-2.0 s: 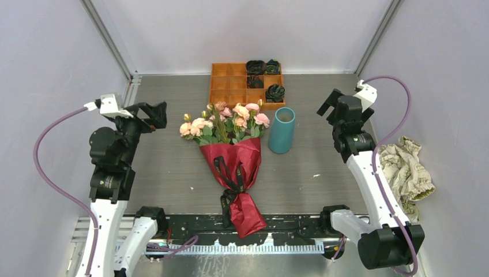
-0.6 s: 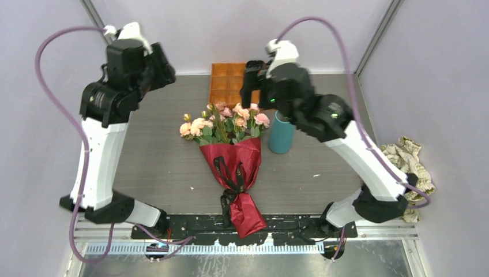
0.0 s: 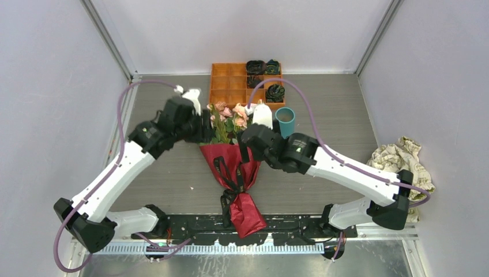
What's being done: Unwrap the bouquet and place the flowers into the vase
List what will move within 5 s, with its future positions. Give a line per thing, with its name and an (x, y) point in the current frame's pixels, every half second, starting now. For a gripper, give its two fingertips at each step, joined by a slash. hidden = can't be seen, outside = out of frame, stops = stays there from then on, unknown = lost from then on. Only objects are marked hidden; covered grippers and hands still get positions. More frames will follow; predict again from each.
black ribbon: (231, 188) (231, 188) (231, 188) (231, 188) (231, 188) (231, 188) (232, 188) (239, 182) (265, 161) (276, 164) (265, 178)
robot's left gripper: (202, 133)/(214, 134) (216, 157)/(226, 159) (211, 156)/(222, 157) (198, 155)/(209, 154) (194, 157)/(205, 156) (194, 161)/(206, 161) (204, 155)/(216, 155) (218, 156)/(228, 157) (215, 156)/(226, 157) (220, 169)/(231, 172) (216, 195)/(227, 199)
robot's right gripper: (246, 149)/(268, 142) (248, 169)/(264, 165) (250, 166)/(260, 163) (233, 164)/(246, 160) (239, 171)/(249, 168) (239, 171)/(239, 171) (246, 145)/(246, 145) (258, 122)/(258, 122) (308, 102)/(308, 102) (342, 117)/(346, 118) (305, 139)/(322, 141)

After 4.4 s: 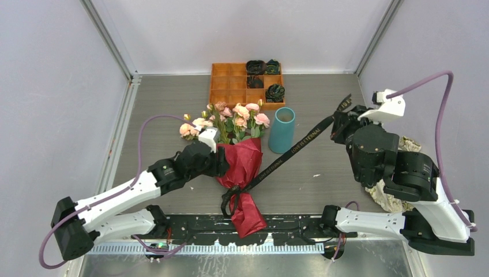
pink and peach flowers: (225, 127) (225, 127) (225, 127) (225, 127) (225, 127) (225, 127) (225, 127) (225, 126) (225, 126) (228, 124) (234, 122)
red wrapping paper: (238, 181) (237, 180) (236, 180) (236, 180) (236, 180) (236, 180) (236, 180) (237, 179) (239, 178) (246, 174) (254, 171)
black ribbon: (277, 162) (267, 176) (256, 191) (254, 191) (247, 183) (242, 179) (239, 181) (238, 182) (238, 181) (240, 178) (244, 176)
robot's left gripper: (218, 163)/(229, 166) (217, 193)/(227, 198) (220, 201)/(227, 203) (233, 178)/(234, 178) (222, 145)/(222, 145) (201, 132)/(209, 132) (183, 141)/(198, 140) (192, 150)/(205, 149) (213, 158)/(221, 158) (220, 151)/(227, 151) (227, 147)/(233, 147)
robot's right gripper: (336, 111)/(336, 111) (321, 131)/(339, 135) (285, 146)/(300, 147) (279, 151)/(291, 151) (266, 161)/(278, 160) (244, 179)/(254, 176) (230, 190)/(240, 185) (236, 193)/(242, 189) (239, 185)/(239, 185) (247, 171)/(247, 171) (254, 174)/(254, 174)

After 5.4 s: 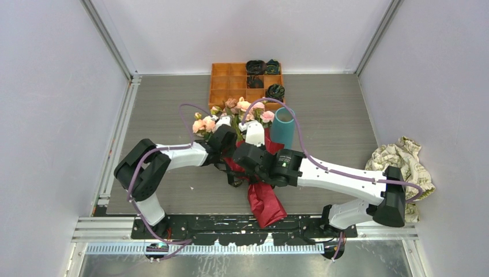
pink and peach flowers: (234, 122) (232, 124) (232, 124) (232, 124) (231, 124) (231, 124) (231, 124) (228, 123) (223, 121) stops
red wrapping paper: (256, 174) (252, 177) (250, 178) (249, 177) (248, 177) (248, 177) (248, 177) (244, 175) (235, 173) stops
black ribbon: (245, 174) (242, 176) (240, 177) (240, 176) (242, 175) (242, 176) (241, 178) (237, 175) (230, 170) stops
robot's left gripper: (230, 150)/(235, 149) (223, 151)/(229, 150) (206, 147)/(213, 146) (207, 157)/(214, 156) (208, 161)/(215, 161) (225, 183)/(232, 185) (220, 186)/(226, 188) (210, 177)/(218, 178) (194, 174)/(201, 173) (210, 179)/(218, 180) (212, 180)/(219, 179)
robot's right gripper: (248, 159)/(250, 159) (252, 173)/(258, 171) (250, 186)/(256, 184) (246, 176)/(250, 175) (242, 160)/(250, 157) (247, 181)/(254, 178) (246, 179)/(252, 177) (254, 186)/(257, 184) (228, 167)/(231, 165) (235, 168)/(244, 165) (235, 186)/(242, 183)

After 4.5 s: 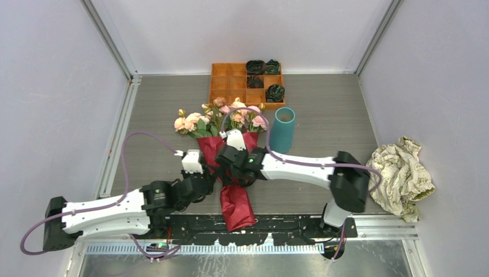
red wrapping paper: (231, 174) (233, 173) (234, 171) (235, 170) (234, 170) (233, 166) (233, 159) (236, 167) (239, 171) stops
black ribbon: (227, 172) (226, 171) (226, 170) (225, 169) (225, 167) (225, 161) (228, 152) (234, 158) (237, 162) (238, 166) (238, 170)
robot's left gripper: (207, 178)/(214, 178) (214, 180)/(220, 180) (208, 181)/(215, 181) (209, 182)/(215, 182) (208, 182)/(214, 182) (209, 183)/(215, 183) (212, 181)/(221, 181) (216, 175)/(228, 176) (225, 178)/(236, 180) (230, 176)/(240, 178) (225, 172)/(226, 172)
robot's right gripper: (235, 169)/(243, 165) (236, 184)/(242, 181) (236, 183)/(242, 180) (235, 170)/(241, 168) (240, 157)/(243, 156) (243, 139)/(245, 138) (250, 125)/(252, 125) (252, 137)/(259, 135) (251, 138)/(259, 136) (251, 140)/(257, 138) (255, 137)/(258, 136)

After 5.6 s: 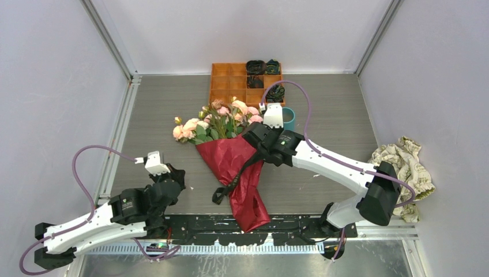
black ribbon: (238, 175) (238, 178) (237, 179) (237, 181) (236, 183) (235, 183) (241, 180) (266, 169) (302, 165) (304, 179) (304, 181)
robot's left gripper: (183, 170)/(184, 170) (199, 170)/(201, 170) (216, 166)/(218, 166) (207, 168)/(209, 168) (208, 169)/(210, 169) (208, 169)/(211, 169) (216, 170)/(219, 170) (229, 168)/(232, 168) (242, 169)/(247, 171) (239, 167)/(250, 172) (240, 177)/(251, 186)
robot's right gripper: (274, 138)/(279, 138) (256, 148)/(268, 146) (246, 156)/(259, 153) (243, 167)/(254, 164) (245, 173)/(256, 170) (250, 174)/(253, 173) (256, 160)/(256, 160) (304, 139)/(304, 139) (361, 138)/(361, 138) (349, 138)/(364, 144) (334, 138)/(349, 143)

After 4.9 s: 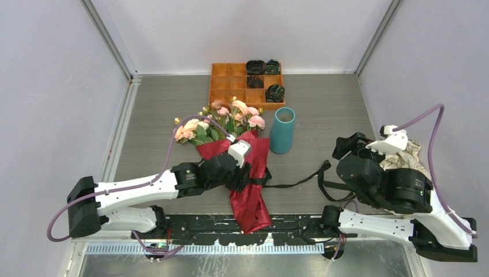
red wrapping paper: (241, 175) (241, 175) (239, 175) (237, 174) (237, 174) (237, 174) (237, 174) (218, 186) stops
black ribbon: (303, 181) (302, 181) (281, 176) (263, 184) (255, 183) (248, 182) (243, 182) (259, 187) hidden hidden (271, 187)
robot's left gripper: (239, 172)/(250, 180) (242, 180)/(250, 188) (227, 160)/(228, 161) (167, 175)/(169, 174) (155, 169)/(176, 162) (148, 164)/(172, 156) (142, 154)/(158, 149) (117, 141)/(134, 132) (116, 141)/(135, 132) (161, 148)/(181, 145) (165, 170)/(181, 165)
robot's right gripper: (339, 138)/(354, 144) (327, 140)/(342, 145) (305, 141)/(320, 144) (260, 156)/(275, 155) (249, 165)/(261, 163) (250, 164)/(250, 164) (240, 164)/(240, 164) (181, 199)/(182, 198) (187, 199)/(199, 189) (222, 184)/(240, 174) (224, 186)/(231, 182)

